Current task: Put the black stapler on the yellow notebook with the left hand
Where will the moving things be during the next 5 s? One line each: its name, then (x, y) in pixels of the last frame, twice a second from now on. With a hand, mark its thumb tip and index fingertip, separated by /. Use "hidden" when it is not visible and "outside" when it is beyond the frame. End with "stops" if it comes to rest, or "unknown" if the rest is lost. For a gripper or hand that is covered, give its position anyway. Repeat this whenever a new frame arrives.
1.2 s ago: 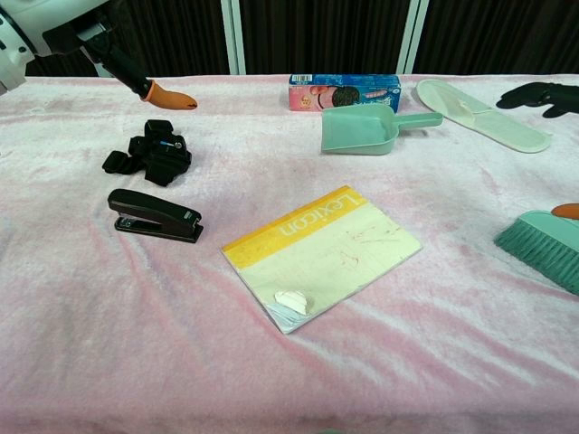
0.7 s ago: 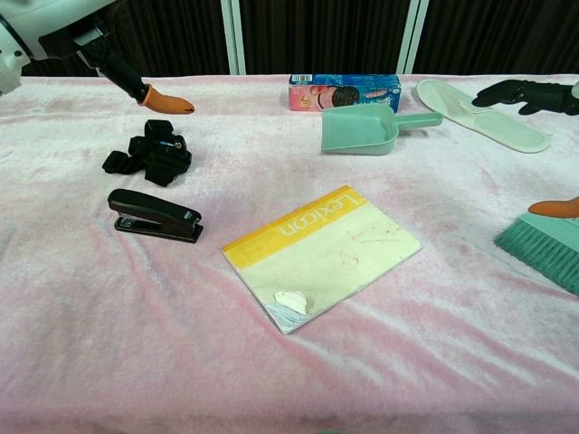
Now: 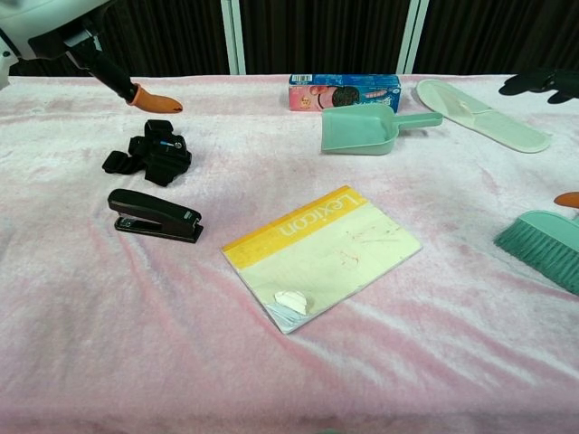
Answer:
black stapler: (156, 215) (156, 215) (156, 215) (156, 215) (156, 215) (156, 215) (159, 206) (181, 180) (237, 163) (279, 190) (296, 218)
left robot hand: (182, 108)/(176, 0) (51, 86)/(50, 0) outside (76, 195)/(129, 133) (128, 218)/(175, 169) (149, 224)/(180, 191) (158, 215)/(174, 193) (185, 186)/(196, 162) (245, 164)/(250, 138) (289, 189)/(291, 164) (306, 218)/(308, 193)

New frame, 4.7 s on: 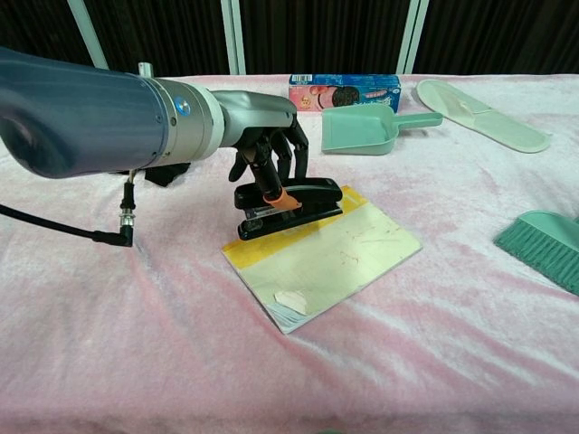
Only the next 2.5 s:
black stapler: (288, 206) (301, 225) (308, 234) (318, 232) stops
left robot hand: (298, 205)/(299, 180) (311, 226)/(313, 202) (319, 235)/(320, 212) (328, 239)/(333, 212) (314, 227)/(331, 184) (177, 164)/(202, 85)

